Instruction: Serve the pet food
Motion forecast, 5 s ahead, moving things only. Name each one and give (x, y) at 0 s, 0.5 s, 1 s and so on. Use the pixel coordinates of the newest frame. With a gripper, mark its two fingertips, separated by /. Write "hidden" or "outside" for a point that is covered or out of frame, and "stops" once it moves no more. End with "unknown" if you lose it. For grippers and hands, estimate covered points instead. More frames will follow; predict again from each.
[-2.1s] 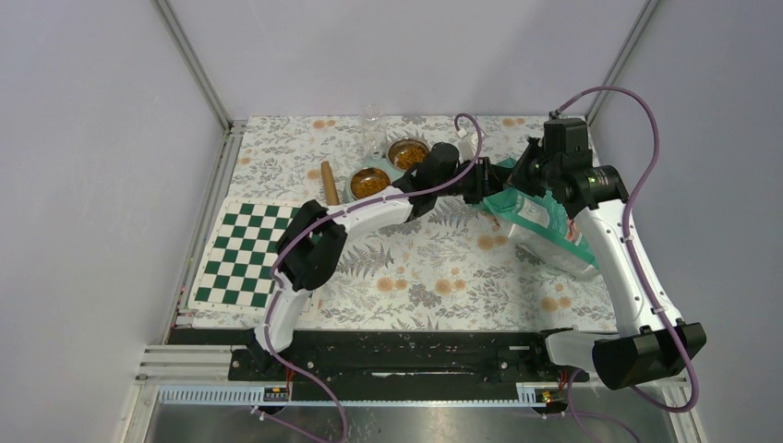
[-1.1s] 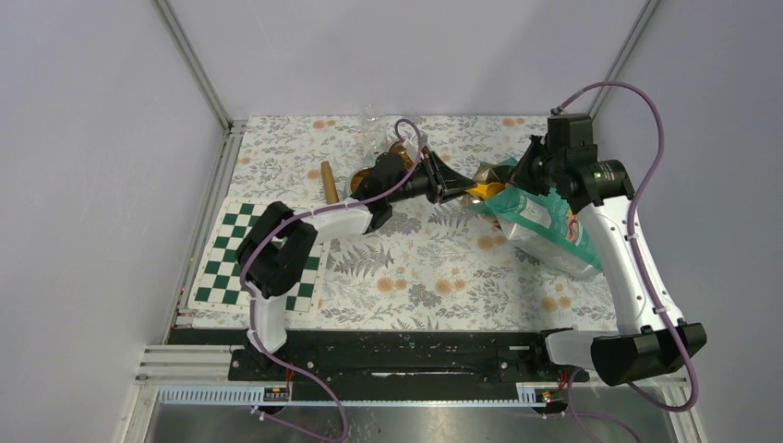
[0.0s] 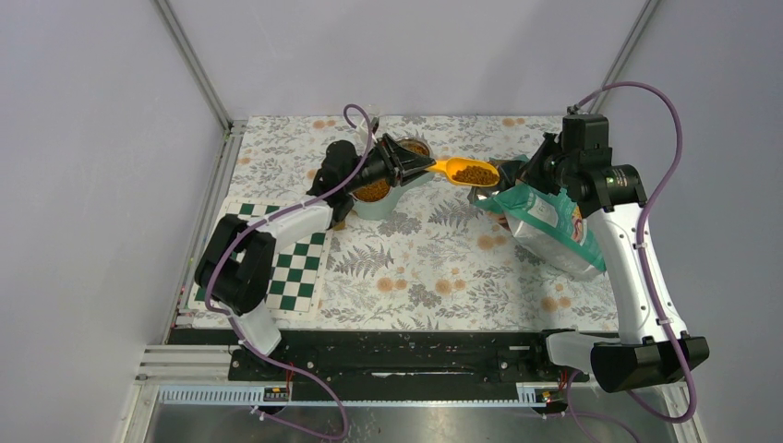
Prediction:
orange plastic scoop: (460, 171) (478, 179) (478, 179) (482, 182) (473, 175) (453, 161) (432, 155) (397, 154) (358, 167) (347, 186) (341, 178)
robot's left gripper: (434, 166)/(435, 162) (455, 170)/(457, 169) (457, 170)/(460, 171) (463, 173)/(467, 175) (458, 170)/(462, 171) (430, 156)/(431, 152) (406, 154)/(406, 149) (370, 155)/(370, 150) (333, 178)/(334, 172) (328, 189)/(332, 184) (327, 176)/(334, 172)

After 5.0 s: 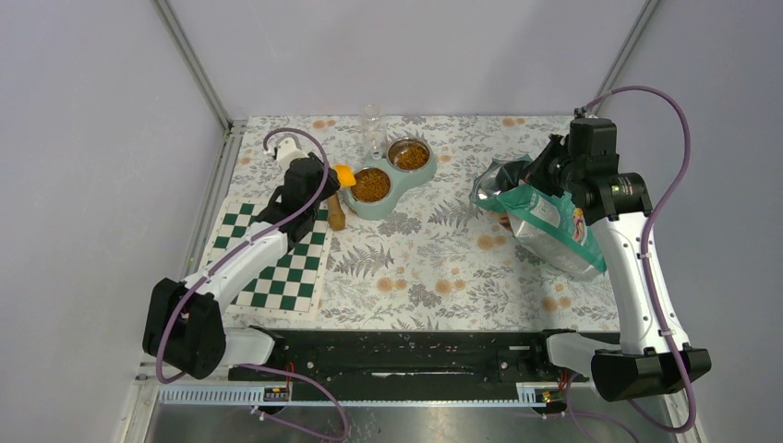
orange plastic scoop: (340, 177) (367, 206) (387, 266) (382, 289) (378, 281) stops
teal dog food bag: (543, 220) (543, 220) (543, 220) (543, 220) (543, 220) (524, 219) (502, 218) (493, 216) (480, 212) stops
robot's left gripper: (327, 176)/(333, 172) (348, 187)/(354, 185) (372, 269)/(376, 267) (347, 290)/(368, 280) (314, 249)/(342, 237) (404, 190)/(427, 192) (448, 177)/(467, 181) (466, 171)/(467, 171) (439, 165)/(439, 165) stops
robot's right gripper: (521, 174)/(521, 174) (521, 174)/(521, 174) (521, 174)/(521, 174) (518, 175)/(518, 175) (518, 175)/(518, 175) (507, 179)/(507, 179) (492, 177)/(492, 177) (488, 174)/(494, 174) (495, 189)/(522, 176) (475, 216)/(497, 199) (458, 218)/(479, 197)

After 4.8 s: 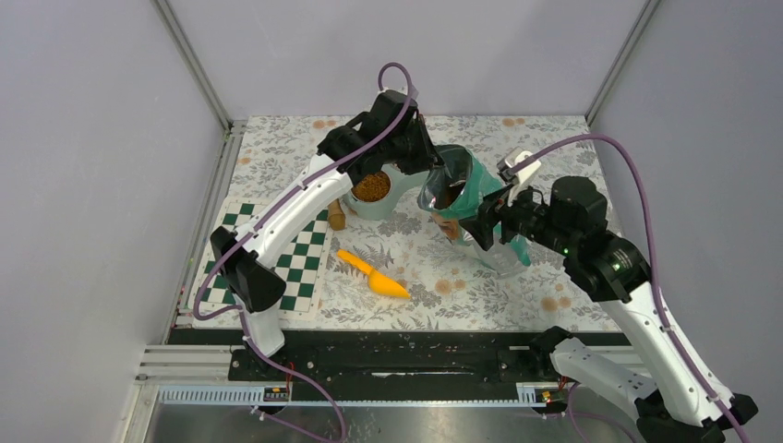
teal dog food bag: (475, 209) (475, 209) (475, 208) (451, 215) (451, 222) stops
robot's left gripper: (442, 163)/(443, 162) (443, 161)/(444, 161) (438, 161)/(439, 161) (420, 158)/(420, 157) (378, 144)/(400, 140) (364, 154)/(386, 167) (395, 164)/(404, 182) (415, 162)/(412, 186) (426, 174)/(425, 183) (409, 164)/(409, 164) (382, 154)/(383, 154)
robot's right gripper: (460, 220)/(483, 198) (451, 219)/(471, 198) (474, 201)/(474, 201) (490, 181)/(490, 181) (489, 195)/(489, 195) (485, 209)/(485, 209) (482, 211)/(482, 211) (480, 212)/(480, 212) (480, 211)/(480, 211) (485, 207)/(485, 207) (492, 200)/(492, 200)

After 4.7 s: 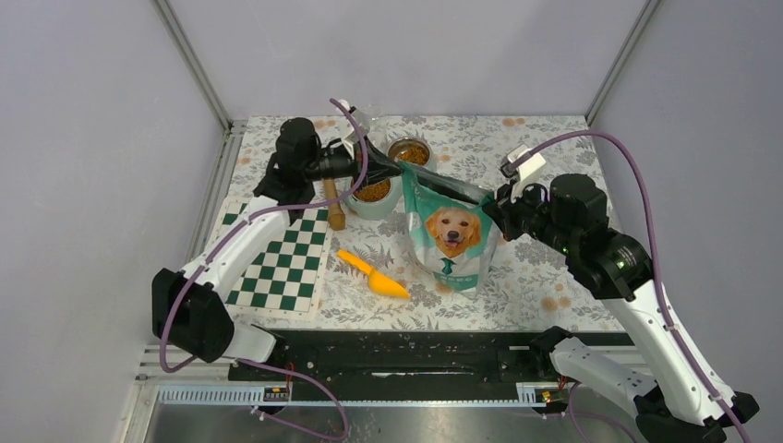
teal dog food bag: (450, 228) (454, 228) (455, 227) (455, 226) (454, 225) (445, 216) (445, 217) (453, 219) (453, 222) (449, 221) (437, 208)
robot's left gripper: (402, 167)/(402, 168) (388, 149)/(394, 166) (420, 165)/(420, 188) (425, 161)/(422, 184) (420, 171)/(420, 171) (405, 167)/(405, 168) (385, 153)/(390, 178) (415, 148)/(418, 181) (425, 178)/(425, 188) (419, 184)/(419, 184) (405, 172)/(405, 172)
robot's right gripper: (486, 205)/(486, 205) (488, 203)/(488, 203) (476, 222)/(492, 198) (479, 207)/(479, 207) (482, 197)/(482, 197) (476, 178)/(476, 178) (473, 181)/(486, 162) (468, 191)/(483, 162) (468, 196)/(472, 186) (473, 183)/(473, 183) (459, 169)/(459, 169)

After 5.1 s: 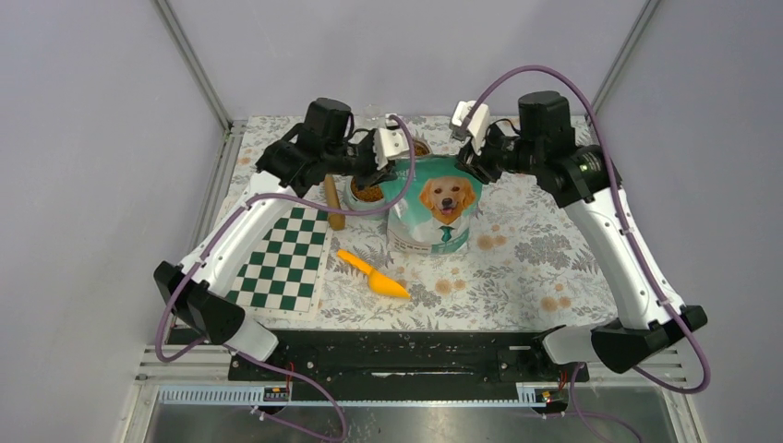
robot's left gripper: (396, 170)/(398, 176) (393, 155)/(397, 172) (397, 164)/(397, 165) (387, 162)/(388, 169) (390, 160)/(392, 169) (407, 154)/(411, 170) (430, 163)/(431, 171) (432, 158)/(433, 170) (450, 164)/(450, 164) (461, 157)/(461, 162) (477, 156)/(478, 159)
robot's right gripper: (456, 165)/(461, 152) (451, 174)/(460, 149) (449, 178)/(458, 155) (458, 176)/(469, 152) (460, 180)/(471, 155) (463, 181)/(474, 156) (469, 181)/(482, 157) (474, 179)/(488, 155) (488, 175)/(504, 153) (491, 172)/(508, 151) (495, 174)/(511, 154)

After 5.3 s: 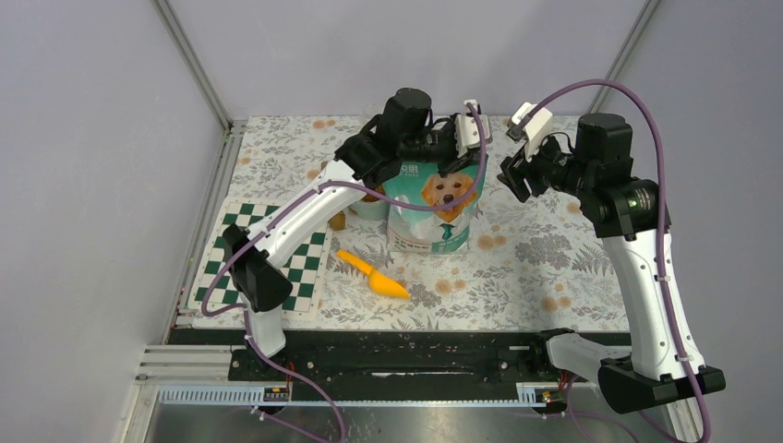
robot's left gripper: (485, 154)/(486, 160) (463, 139)/(469, 168) (392, 129)/(400, 161) (409, 154)/(410, 162) (414, 156)/(414, 162) (415, 160)/(415, 160) (412, 160)/(412, 161) (408, 160)/(408, 161) stops
robot's right gripper: (499, 176)/(517, 155) (495, 176)/(516, 152) (453, 171)/(467, 145) (419, 162)/(423, 146) (422, 164)/(423, 160) (419, 161)/(419, 161) (423, 162)/(423, 162) (433, 161)/(433, 161) (449, 158)/(449, 158) (475, 156)/(475, 156) (489, 160)/(489, 160)

